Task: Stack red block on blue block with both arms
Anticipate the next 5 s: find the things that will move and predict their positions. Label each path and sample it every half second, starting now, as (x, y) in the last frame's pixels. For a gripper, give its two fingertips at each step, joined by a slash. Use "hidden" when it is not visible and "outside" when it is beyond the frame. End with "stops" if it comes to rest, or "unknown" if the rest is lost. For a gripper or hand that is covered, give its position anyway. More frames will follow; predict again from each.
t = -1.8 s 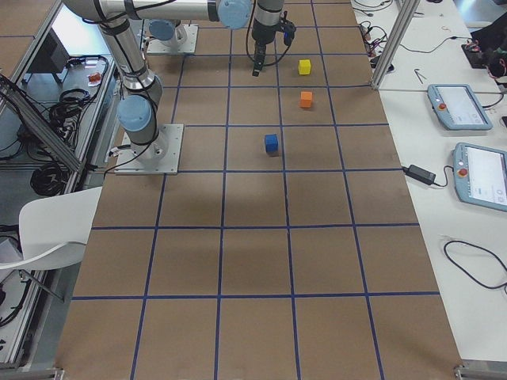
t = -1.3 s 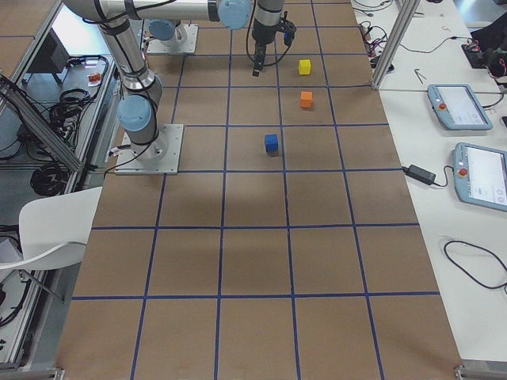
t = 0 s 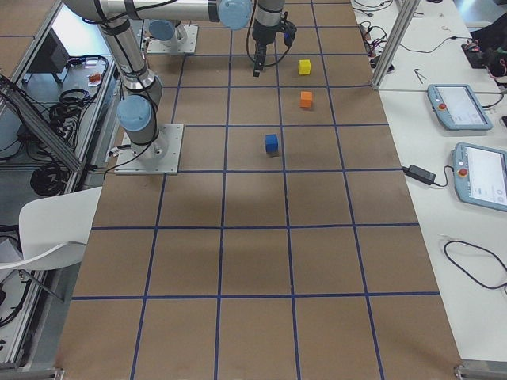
robot's left gripper: outside outside (269, 10)/(270, 20) (264, 27)/(264, 37) (262, 32)/(262, 41) (267, 31)/(267, 37) (273, 40)/(274, 46) (267, 64)/(269, 70) (257, 85)/(259, 92) (258, 84)/(260, 92) (268, 50)/(270, 61)

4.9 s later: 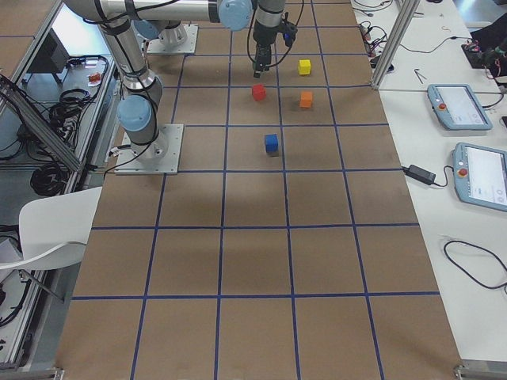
red block: (258, 93) (258, 93) (258, 93) (258, 93) (258, 93) (258, 93) (258, 93) (258, 93) (259, 93) (265, 87) (272, 79)
robot's left gripper: (267, 57)/(268, 67) (270, 11)/(270, 20) outside outside outside stops
robot's right gripper: (258, 61)/(256, 77) (259, 60)/(258, 76) (267, 57)/(270, 71) (262, 69)/(267, 83) (259, 76)/(264, 90) (257, 77)/(263, 91) (256, 80)/(262, 93) (256, 82)/(262, 96) (255, 86)/(260, 97) (258, 86)/(261, 94) (268, 74)/(271, 82)

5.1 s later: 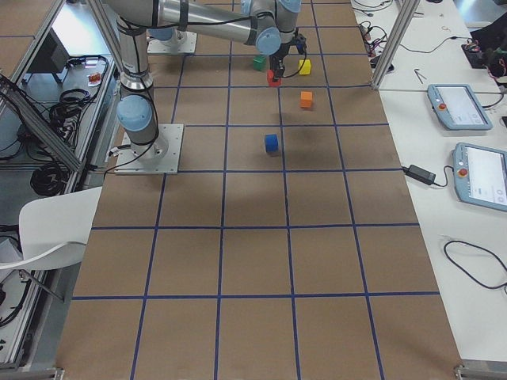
red block: (273, 78) (276, 91) (276, 105) (274, 121) (272, 130) stops
robot's right gripper: (271, 73)/(274, 81) (279, 83)/(281, 92) (275, 104)/(277, 113) (273, 118)/(275, 128) (270, 125)/(272, 135) (270, 126)/(272, 136) (271, 126)/(273, 136) (269, 127)/(271, 137) stops

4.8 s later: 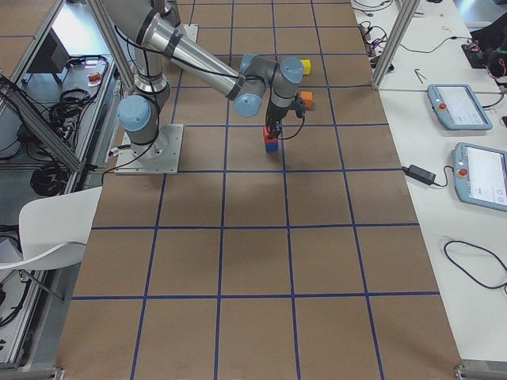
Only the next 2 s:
robot's right gripper: (268, 128)/(270, 138) (269, 124)/(272, 140) (271, 112)/(274, 130) (274, 84)/(276, 100) (266, 63)/(266, 79)

